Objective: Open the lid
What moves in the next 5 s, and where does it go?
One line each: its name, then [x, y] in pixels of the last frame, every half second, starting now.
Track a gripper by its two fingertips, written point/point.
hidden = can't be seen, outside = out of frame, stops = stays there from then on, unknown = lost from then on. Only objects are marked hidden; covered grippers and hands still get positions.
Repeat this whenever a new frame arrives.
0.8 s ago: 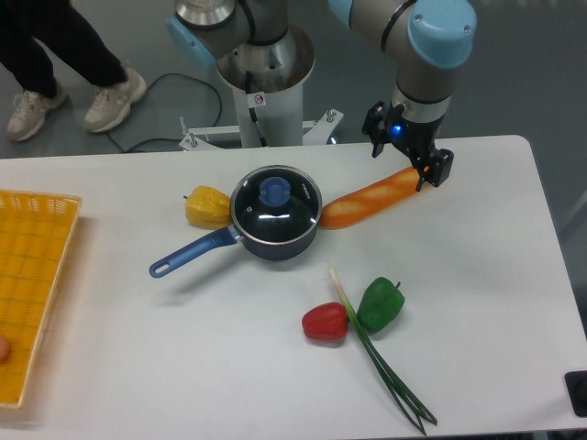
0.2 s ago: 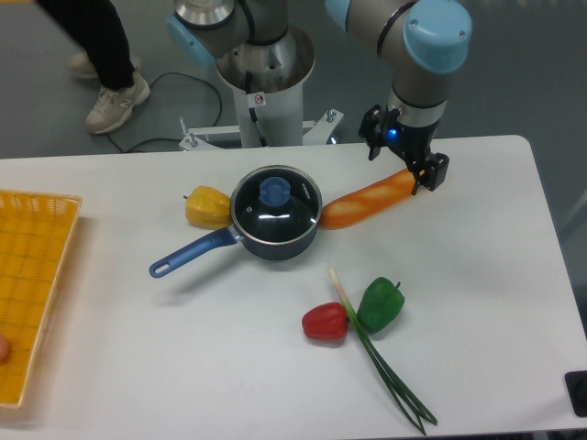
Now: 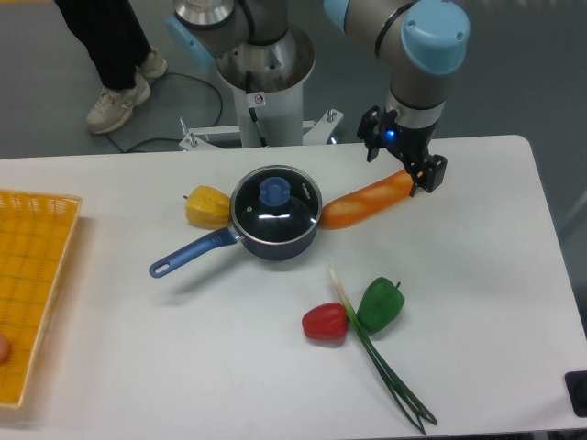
gripper: [411, 193]/[371, 161] [410, 194]/[369, 164] [389, 215]/[348, 184] [356, 240]/[321, 205] [318, 243]/[295, 201] [295, 228]/[275, 188] [283, 216]/[265, 176] [282, 213]/[265, 175] [280, 213]/[264, 175] [279, 213]/[264, 176] [279, 210]/[266, 181]

